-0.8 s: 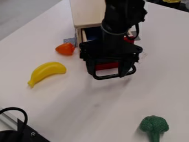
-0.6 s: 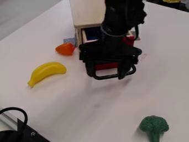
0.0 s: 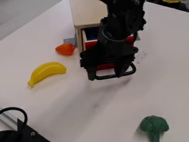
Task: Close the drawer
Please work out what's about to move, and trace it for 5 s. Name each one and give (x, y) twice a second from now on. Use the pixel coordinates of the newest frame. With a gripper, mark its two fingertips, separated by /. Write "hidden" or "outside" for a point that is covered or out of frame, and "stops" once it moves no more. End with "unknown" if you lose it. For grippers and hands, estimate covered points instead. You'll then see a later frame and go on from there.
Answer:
red drawer with black handle: (109, 51) (109, 51) (109, 52) (109, 52) (109, 52) (109, 51) (108, 50) (108, 48) (107, 45) (106, 43) (105, 42)
black robot gripper: (92, 80)/(119, 77) (90, 85)/(113, 76) (93, 91)/(112, 80) (95, 96)/(111, 83) (93, 93)/(108, 79) (91, 84)/(104, 70) (92, 79)/(104, 66) (94, 76)/(105, 64) (96, 72)/(107, 60) (97, 67)/(108, 56) (97, 64)/(109, 53)

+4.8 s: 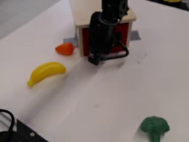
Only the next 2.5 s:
black robot gripper: (97, 65)/(107, 54) (99, 63)/(112, 51) (101, 61)/(116, 49) (102, 57)/(120, 47) (99, 54)/(123, 47) (93, 53)/(124, 48)

